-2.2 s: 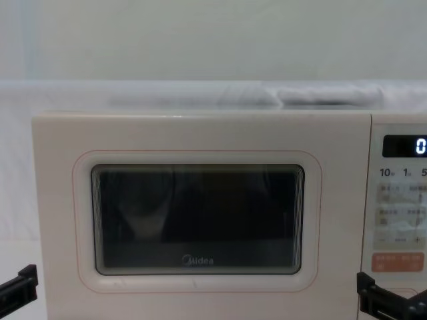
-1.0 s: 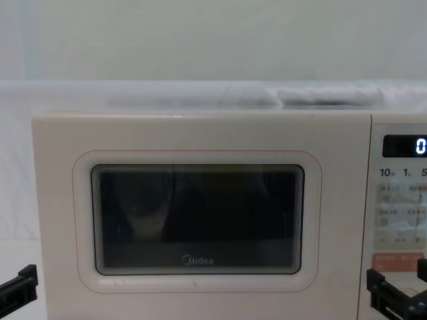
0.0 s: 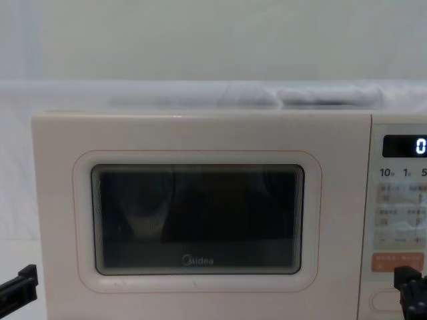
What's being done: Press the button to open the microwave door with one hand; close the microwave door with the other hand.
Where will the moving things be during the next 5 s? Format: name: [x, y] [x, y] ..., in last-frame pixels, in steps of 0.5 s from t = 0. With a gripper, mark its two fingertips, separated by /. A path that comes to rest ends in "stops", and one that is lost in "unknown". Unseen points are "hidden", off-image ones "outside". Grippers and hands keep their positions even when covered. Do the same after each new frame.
cream microwave door with window: [201, 219] [201, 219] [201, 219] [201, 219] [201, 219] [201, 219] [201, 219] [201, 219] [201, 219] [203, 223] [188, 237]
right gripper: [397, 275]/[404, 274] [397, 275]/[404, 274] [399, 283]/[405, 282] [402, 295]/[409, 294] [406, 307]/[412, 305] [396, 306]/[402, 305] [388, 303]/[394, 301] [387, 302]/[393, 301] [385, 298]/[391, 297] [381, 297]/[387, 295] [379, 296]/[385, 295]

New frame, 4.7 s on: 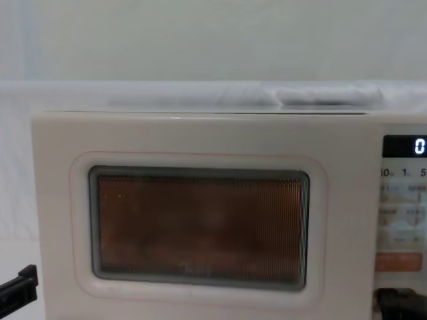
cream microwave door with window: [205, 225] [177, 245] [23, 237] stops
right gripper: [380, 297]/[386, 295] [378, 296]/[384, 295] [383, 295]/[389, 294] [386, 303]/[392, 302] outside outside outside outside outside outside outside

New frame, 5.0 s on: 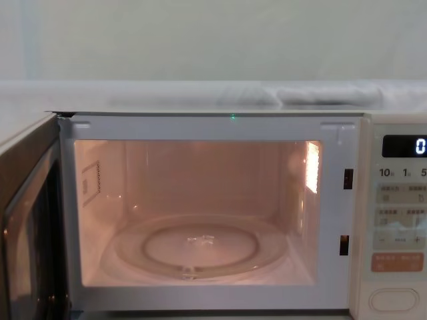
cream microwave door with window: [25, 237] [25, 237] [25, 237] [25, 237] [25, 237] [25, 237] [25, 237] [25, 237] [55, 238] [180, 243] [201, 233]
left gripper: outside outside outside outside outside outside outside outside outside [63, 158]/[70, 160] [126, 166]/[133, 169]

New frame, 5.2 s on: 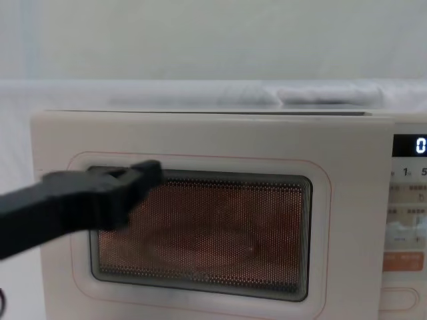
cream microwave door with window: [209, 229] [209, 229] [209, 228] [208, 227] [207, 226] [204, 222] [201, 219] stops
left gripper: [151, 169]/[159, 173] [205, 157]/[213, 161] [259, 145]/[266, 148] [300, 137]/[307, 140] [290, 141]/[296, 144] [279, 138]/[285, 141] [280, 134]/[286, 136] [307, 130]/[314, 133] [313, 143]/[320, 146] [256, 151]/[263, 154] [149, 128]/[156, 131]

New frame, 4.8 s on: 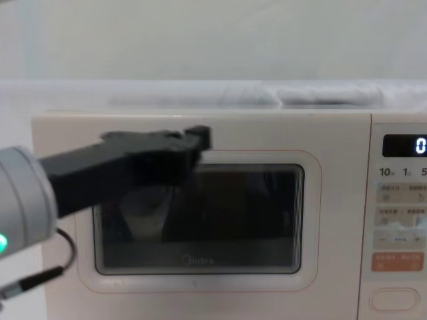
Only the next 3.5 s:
left gripper: [201, 135]/[208, 138] [71, 117]/[79, 120] outside outside outside outside outside outside

